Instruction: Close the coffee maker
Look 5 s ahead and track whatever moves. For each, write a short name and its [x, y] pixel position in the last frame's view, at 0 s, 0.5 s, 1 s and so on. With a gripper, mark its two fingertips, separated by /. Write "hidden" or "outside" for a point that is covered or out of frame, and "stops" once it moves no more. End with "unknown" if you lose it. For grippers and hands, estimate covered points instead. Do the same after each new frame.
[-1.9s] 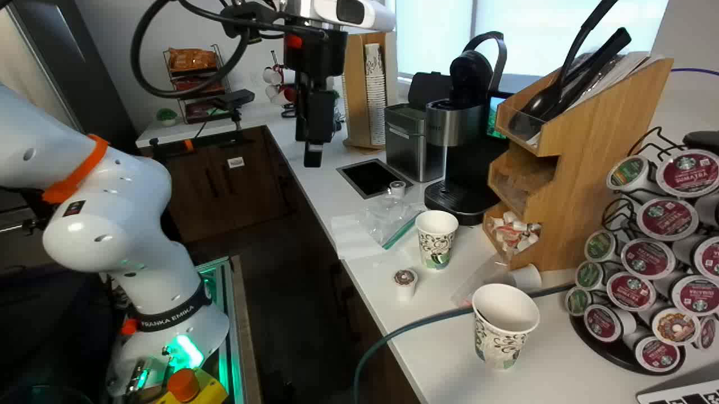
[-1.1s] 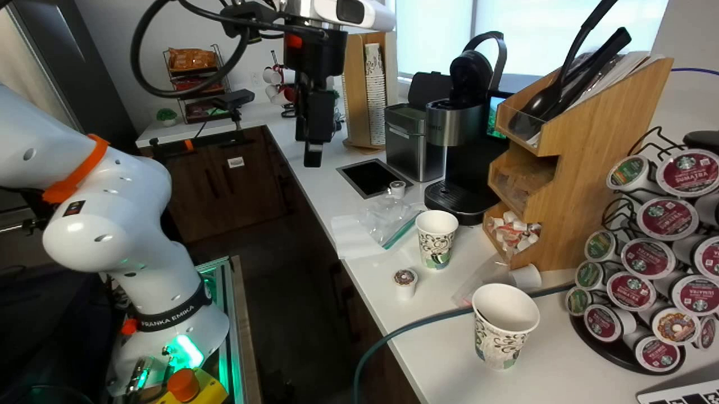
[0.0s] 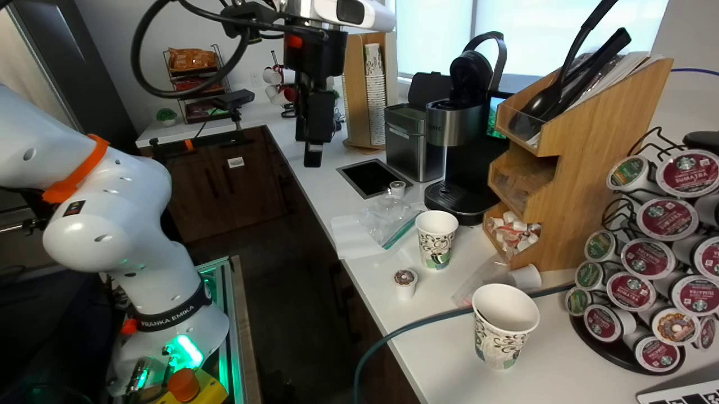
gripper: [312, 167]/[303, 143] [312, 167]/[303, 143] [312, 166]/[303, 143] [322, 136]/[318, 119] [348, 80]/[354, 75] [357, 73]/[364, 69] [385, 22]/[405, 15] outside outside [459, 4]/outside [469, 15]/outside

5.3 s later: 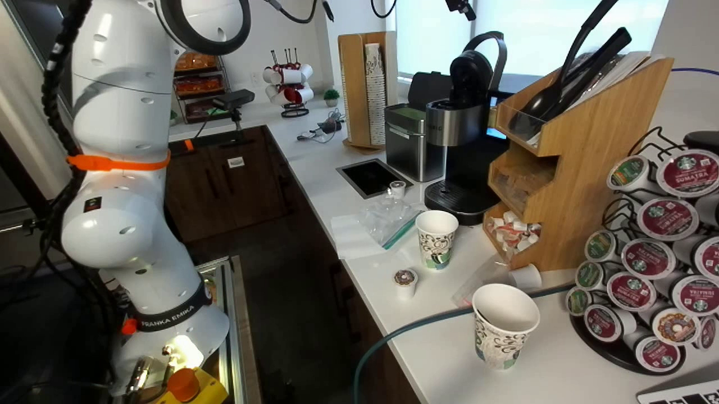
gripper: [476, 19]/outside [476, 44]/[500, 18] [477, 46]/[501, 21] [464, 44]/[491, 22] [463, 45]/[491, 25] [470, 50]/[496, 29] [470, 47]/[496, 26] [468, 51]/[495, 32] [452, 50]/[480, 35] [429, 59]/[456, 51] [416, 72]/[442, 70]

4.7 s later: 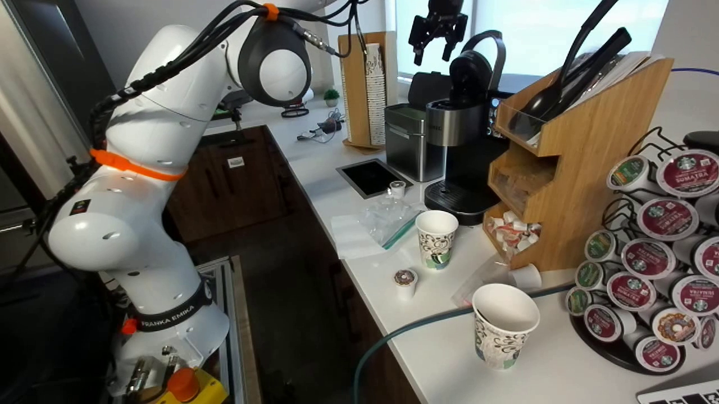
gripper: [420, 67]/[446, 62] [424, 59]/[449, 52] [459, 26]/[485, 5] [484, 18]/outside [482, 25]/outside [472, 30]/[502, 7] [470, 44]/[502, 25] [464, 51]/[496, 37] [457, 51]/[489, 40] [445, 50]/[477, 42] [421, 54]/[452, 54]

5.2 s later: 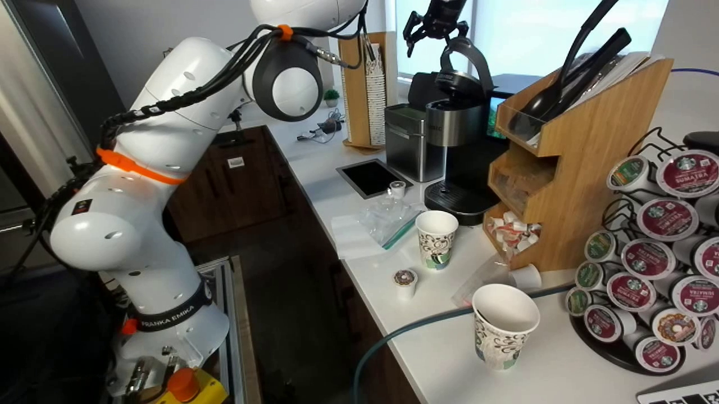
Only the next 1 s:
black coffee maker lid with silver handle: [464, 74] [458, 91] [457, 95]
gripper: [411, 58]/[442, 63] [395, 75]/[422, 90] [399, 75]/[425, 92]

